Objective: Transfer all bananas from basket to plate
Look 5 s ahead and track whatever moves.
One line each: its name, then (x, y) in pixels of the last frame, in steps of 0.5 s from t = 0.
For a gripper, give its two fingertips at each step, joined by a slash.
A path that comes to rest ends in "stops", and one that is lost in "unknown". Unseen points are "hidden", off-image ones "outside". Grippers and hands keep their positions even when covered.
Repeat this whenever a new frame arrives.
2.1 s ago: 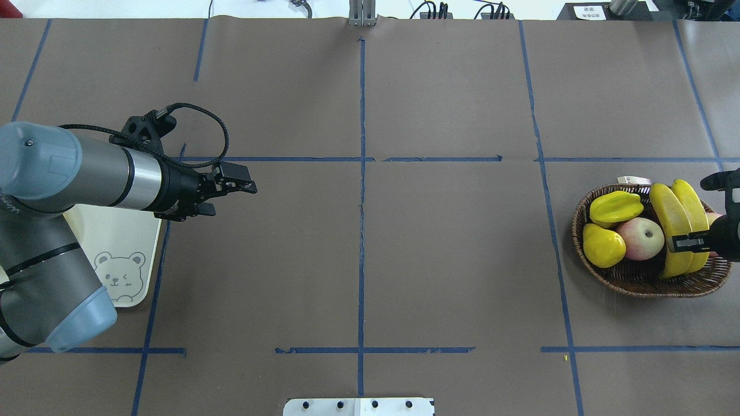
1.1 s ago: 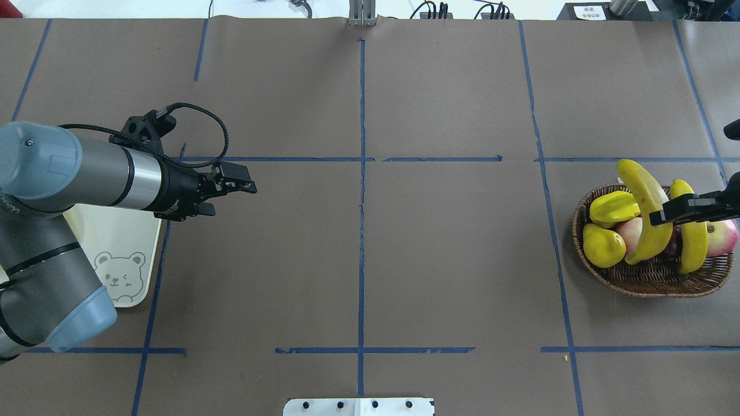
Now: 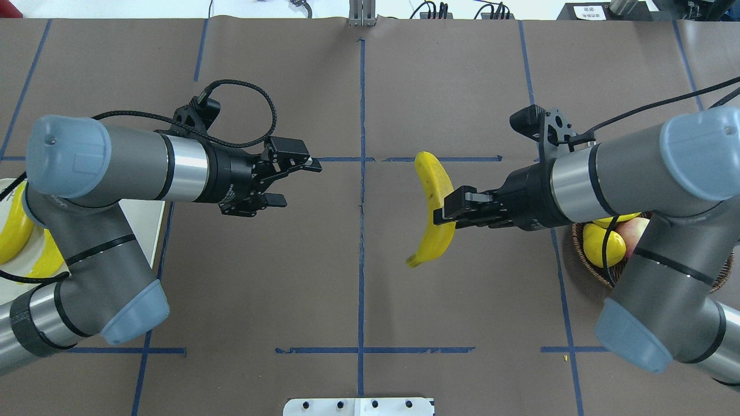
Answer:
yellow banana: (436, 209) (392, 233) (368, 247) (367, 253) (309, 245) (245, 236) (182, 227) (142, 226) (107, 226) (84, 227) (91, 228)
robot's left gripper: (286, 200)/(318, 168) (330, 197)/(358, 162) (352, 221)/(382, 186) (361, 232)/(388, 204) (372, 226)/(383, 214) (331, 205)/(342, 194) (203, 199)/(216, 192) (119, 208)/(133, 203) (94, 212)/(108, 207) (83, 209)/(108, 204) (82, 209)/(125, 199)
robot's right gripper: (436, 217)/(452, 221) (385, 249)/(403, 251) (365, 263)/(383, 264) (364, 264)/(382, 265) (356, 264)/(395, 266) (363, 253)/(409, 257) (397, 226)/(445, 234) (421, 209)/(468, 219) (425, 208)/(472, 219) (452, 211)/(500, 221) (512, 213)/(564, 220)

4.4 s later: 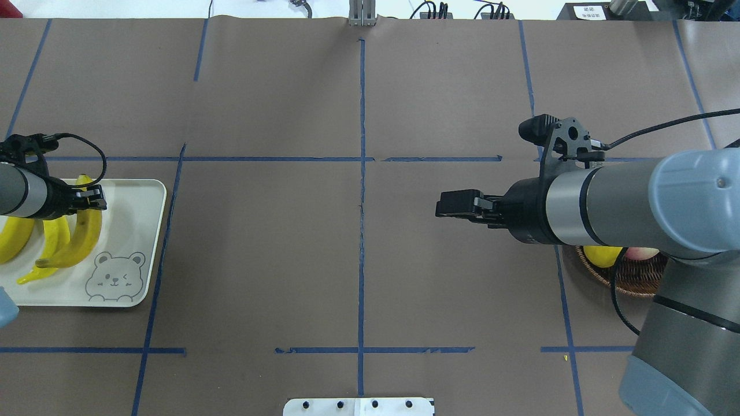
yellow banana: hidden hidden (691, 226) (691, 226) (691, 226) (691, 226) (691, 226) (691, 226) (693, 225) (700, 216) (642, 183)
robot's left gripper: (86, 210)/(104, 205) (75, 208)/(119, 199) (110, 202)/(153, 192) (182, 192)/(224, 176) (216, 197)/(257, 179) (218, 198)/(259, 179) (218, 198)/(259, 180) (218, 199)/(259, 181) (220, 202)/(262, 184) (225, 203)/(267, 184) (228, 202)/(270, 182)
robot's right gripper: (439, 210)/(487, 220) (490, 212)/(542, 222) (574, 219)/(629, 220) (632, 216)/(689, 216) (675, 217)/(733, 215) (676, 220)/(732, 218) (674, 222)/(729, 221) (670, 230)/(725, 228) (679, 234)/(707, 233) (693, 225)/(716, 225) (650, 194)/(672, 195)

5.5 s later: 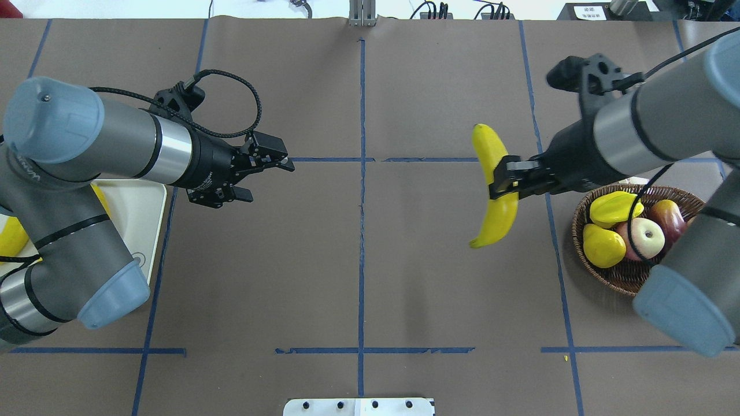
yellow banana: (497, 186) (393, 226) (366, 248) (364, 253) (363, 256) (348, 250) (284, 226) (165, 224) (142, 232) (121, 240) (121, 240)
robot's left gripper: (254, 194)/(291, 166) (281, 192)/(312, 157) (313, 207)/(347, 170) (344, 238)/(380, 202) (358, 233)/(377, 215) (356, 226)/(369, 215) (277, 200)/(291, 192) (164, 204)/(179, 198) (124, 224)/(139, 218) (91, 205)/(130, 197) outside/(37, 152)
robot's right gripper: (488, 194)/(507, 195) (380, 240)/(401, 241) (359, 261)/(380, 261) (358, 264)/(378, 264) (357, 265)/(377, 265) (347, 262)/(397, 261) (391, 210)/(443, 215) (491, 163)/(544, 159) (543, 154)/(596, 148) (601, 144)/(653, 134) outside

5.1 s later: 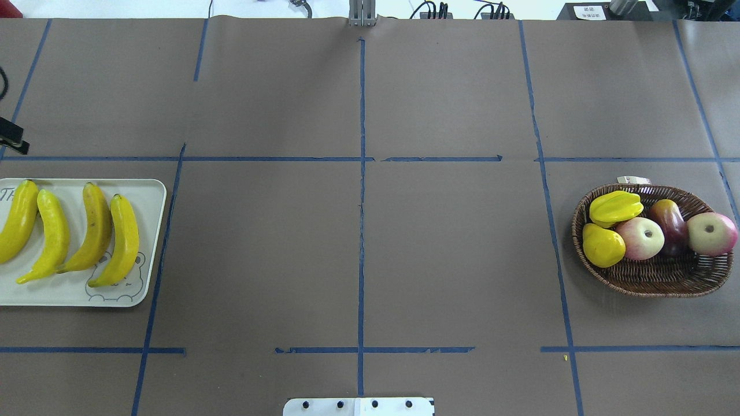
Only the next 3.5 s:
robot's left gripper: outside/(22, 152) outside outside outside outside stops

